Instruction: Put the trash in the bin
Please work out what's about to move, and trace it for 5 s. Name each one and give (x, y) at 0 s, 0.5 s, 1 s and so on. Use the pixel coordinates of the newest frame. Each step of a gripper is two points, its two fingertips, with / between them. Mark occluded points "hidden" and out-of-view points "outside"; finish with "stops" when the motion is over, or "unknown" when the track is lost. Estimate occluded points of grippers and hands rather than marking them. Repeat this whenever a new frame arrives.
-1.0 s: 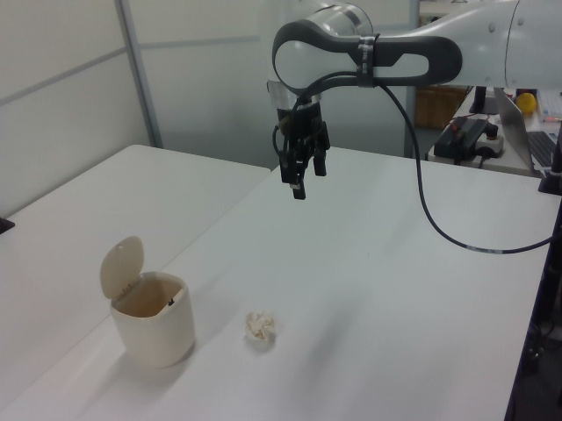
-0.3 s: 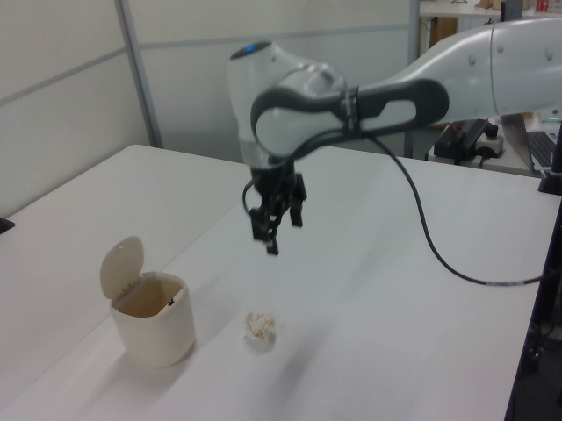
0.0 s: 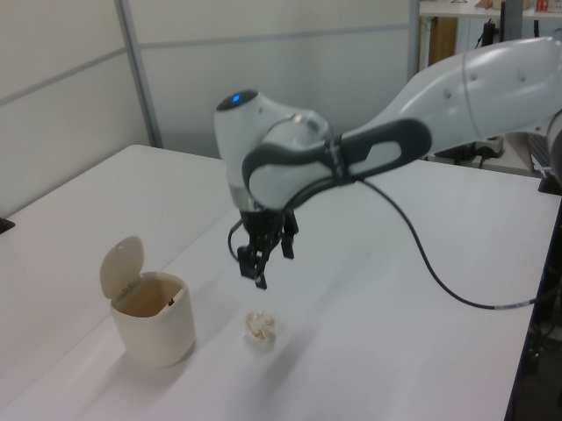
crumpled white paper: (260, 326) (260, 326) (257, 327) (256, 327) (257, 323) (251, 306) (232, 279) (202, 264) (176, 272) (166, 279) (162, 297)
gripper: (289, 259)/(263, 287) (289, 287)/(263, 317) (283, 292)/(257, 322) (281, 310)/(256, 341) (279, 318)/(262, 342) (264, 317)/(259, 324) (239, 281)/(233, 286) (210, 276)/(204, 281) (179, 280)/(171, 283) (177, 280)/(160, 285) (189, 271)/(148, 283)

